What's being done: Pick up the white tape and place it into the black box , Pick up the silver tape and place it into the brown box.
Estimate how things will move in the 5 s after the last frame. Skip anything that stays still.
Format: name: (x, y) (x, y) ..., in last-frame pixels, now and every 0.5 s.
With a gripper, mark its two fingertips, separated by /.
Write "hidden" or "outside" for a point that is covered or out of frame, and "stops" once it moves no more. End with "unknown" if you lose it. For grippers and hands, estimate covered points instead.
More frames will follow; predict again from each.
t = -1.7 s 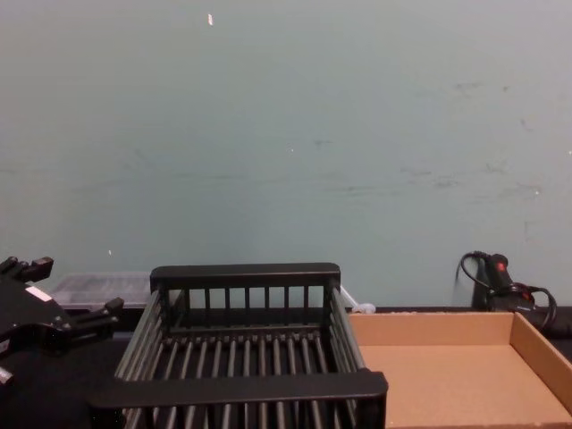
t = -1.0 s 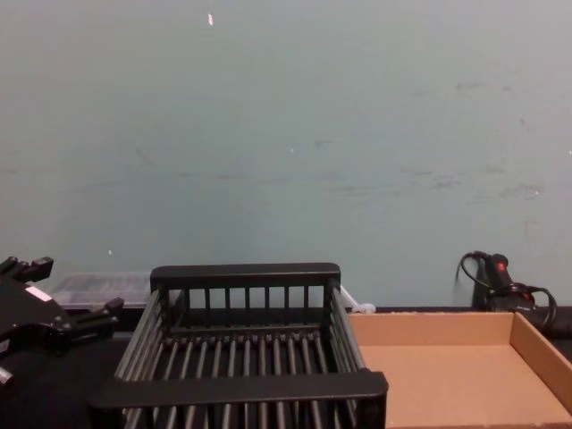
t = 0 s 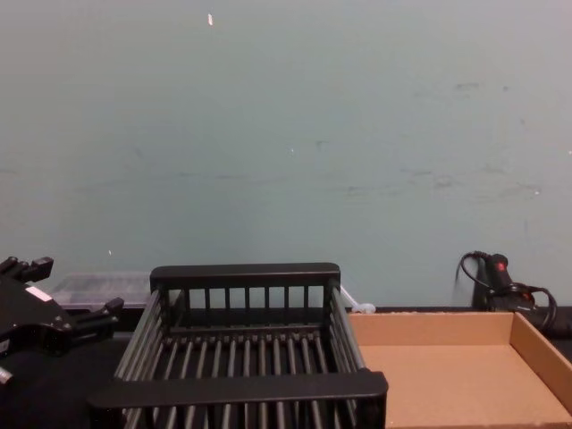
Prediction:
white tape roll: hidden hidden hidden hidden hidden hidden hidden (522, 425) (486, 356) (434, 318) (374, 307)
right gripper: outside outside outside outside outside outside outside (539, 377)/(531, 389) (500, 309)/(496, 320) (452, 277)/(445, 287) (392, 266)/(385, 276)

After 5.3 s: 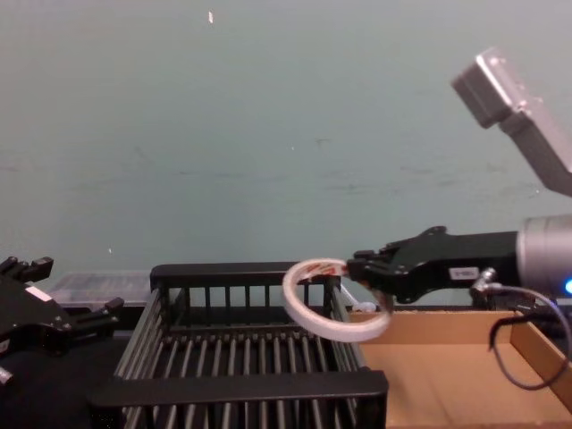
white tape roll: (338, 300) (296, 305) (278, 308) (279, 326) (278, 394) stops
right gripper: (357, 259)/(349, 269) (315, 265)/(307, 274) (298, 269)/(291, 278) (299, 268)/(290, 279) (304, 262)/(282, 285) (314, 257)/(276, 293) (332, 255)/(293, 295) (350, 253)/(309, 296) (377, 257)/(336, 302) (423, 306)/(384, 361) (427, 376)/(385, 415)

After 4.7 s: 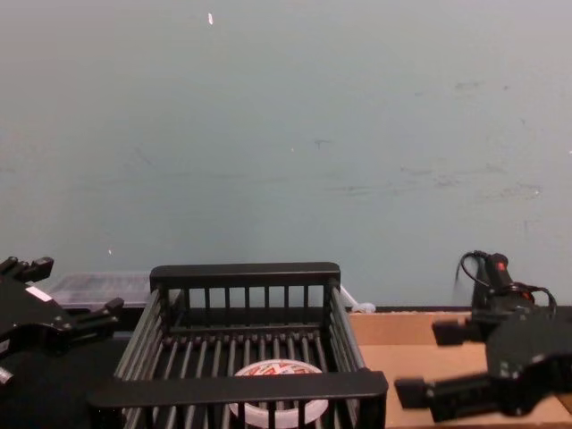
right gripper: (436, 333)/(399, 393) (420, 405)/(375, 427) (404, 427)/(354, 427) outside outside outside outside outside outside outside (453, 427)/(442, 427)

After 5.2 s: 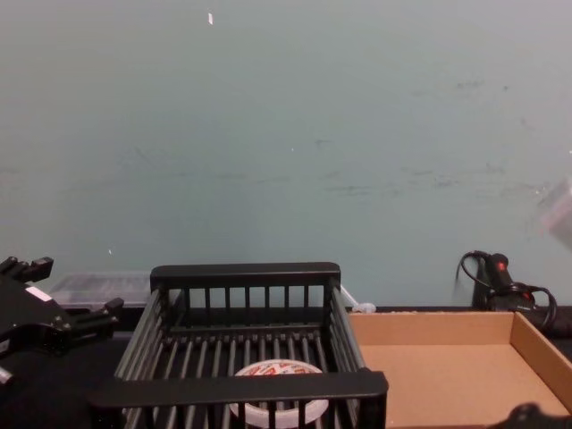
silver tape roll: hidden (477, 426) (484, 389) (478, 366) (475, 380) (473, 395) stops
right gripper: (453, 427)/(442, 427) (481, 388)/(471, 403) (492, 353)/(480, 366) (488, 335)/(477, 346) (488, 332)/(473, 345) (489, 328)/(469, 343) (498, 316)/(468, 338) (506, 304)/(466, 332) (515, 292)/(465, 326) (536, 289)/(515, 315) (553, 287)/(556, 307)

